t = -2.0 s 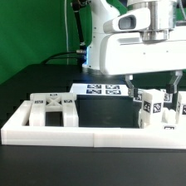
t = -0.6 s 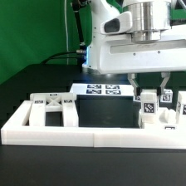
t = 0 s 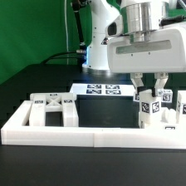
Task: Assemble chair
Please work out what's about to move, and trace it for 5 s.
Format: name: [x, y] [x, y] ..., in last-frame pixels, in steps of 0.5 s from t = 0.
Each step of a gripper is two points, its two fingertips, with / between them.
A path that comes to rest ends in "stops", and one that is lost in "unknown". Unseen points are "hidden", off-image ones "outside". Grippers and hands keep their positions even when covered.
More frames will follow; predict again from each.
gripper: [144, 95]/[155, 96] [142, 95]/[158, 96] [137, 95]/[169, 95] [135, 97]/[168, 94] [137, 98]/[164, 95] [144, 97]/[158, 96] [143, 96]/[158, 96] [146, 95]/[157, 97] [141, 93]/[165, 95] [136, 95]/[169, 94] [135, 96]/[168, 93]

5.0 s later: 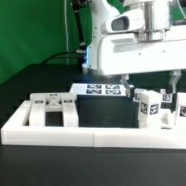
white chair leg: [150, 109] [150, 109] [149, 109] [146, 109] [143, 108] stops
white chair leg: [183, 111] [183, 111] [182, 110] [181, 110] [178, 112] stops
white chair seat: [163, 123] [163, 123] [163, 122] [161, 122] [159, 122] stops
gripper: [135, 96]/[168, 93] [134, 97]/[160, 94] [140, 96]/[154, 95] [139, 96]/[154, 96] [136, 95]/[151, 95] [130, 86]/[161, 87] [131, 79]/[162, 79] [136, 85]/[167, 85] [138, 98]/[169, 99] [135, 99]/[166, 101] [130, 108]/[159, 111]

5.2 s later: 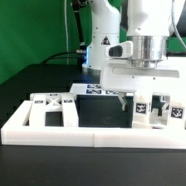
white chair leg: [142, 108] [142, 108] [138, 107] [135, 103] [134, 96] [133, 89] [129, 94] [124, 102] [119, 108] [119, 111] [119, 111]
white chair leg: [177, 112] [177, 112] [173, 111] [170, 106] [169, 99] [168, 92] [164, 98] [157, 107] [149, 114] [146, 117] [146, 117]
white chair seat: [158, 123] [158, 122] [154, 122] [152, 116] [151, 106] [150, 97] [147, 95] [142, 96] [139, 97] [142, 97] [142, 97]
gripper: [129, 111]/[158, 114] [132, 113]/[158, 116] [139, 116]/[150, 117] [138, 109]/[149, 111] [137, 86]/[149, 86] [133, 83]/[144, 84] [131, 80]/[142, 81] [125, 82]/[136, 83] [122, 81]/[133, 82] [113, 82]/[139, 85] [102, 84]/[130, 86]

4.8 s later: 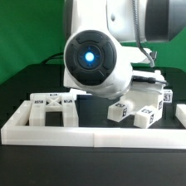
gripper: [107, 83]/[134, 86] [93, 78]/[121, 78] [84, 77]/[113, 77] [67, 81]/[98, 78] [56, 86]/[88, 85] [52, 93]/[83, 93] [60, 95]/[90, 93] [62, 104]/[93, 101] [53, 110]/[83, 108] [54, 111]/[84, 109] [57, 118]/[86, 115]

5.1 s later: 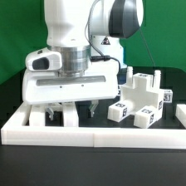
white chair leg: [119, 111] [119, 111] [119, 111] [119, 111] [119, 111] [119, 111] [121, 111] [124, 111] stops
white chair seat: [142, 97] [142, 97] [142, 97] [142, 97] [142, 97] [142, 97] [144, 97] [147, 98] stops
white chair back: [54, 110] [56, 110] [58, 110] [58, 107] [61, 92] [70, 73] [90, 63] [113, 54] [128, 50] [136, 54] [148, 55]
gripper: [57, 119]/[86, 117] [60, 120]/[86, 118] [67, 119]/[79, 118] [66, 119]/[79, 118] [69, 101]/[83, 100] [81, 77]/[95, 76] [86, 75]/[98, 76] [103, 56]/[113, 57] [122, 57]/[134, 58] [127, 59]/[139, 60] [145, 61]/[158, 62]

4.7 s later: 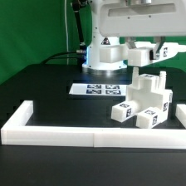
white chair leg: [124, 111] [124, 111] [124, 111] [124, 111] [124, 111] [124, 111] [123, 111] [121, 111] [120, 112] stops
white chair seat: [147, 98] [147, 98] [147, 98] [147, 98] [147, 98] [147, 98] [147, 98] [145, 97] [143, 98] stops
white chair back: [145, 53] [150, 56] [154, 59] [154, 63] [154, 65] [154, 68] [153, 72] [151, 79] [148, 82] stops
gripper: [137, 58]/[149, 59] [145, 61]/[158, 62] [151, 65]/[164, 65] [150, 69]/[163, 70] [149, 70]/[162, 71] [152, 72]/[164, 73] [150, 77]/[162, 79] [148, 85]/[160, 87] [145, 89]/[159, 91] [137, 87]/[165, 91] [139, 73]/[167, 76]

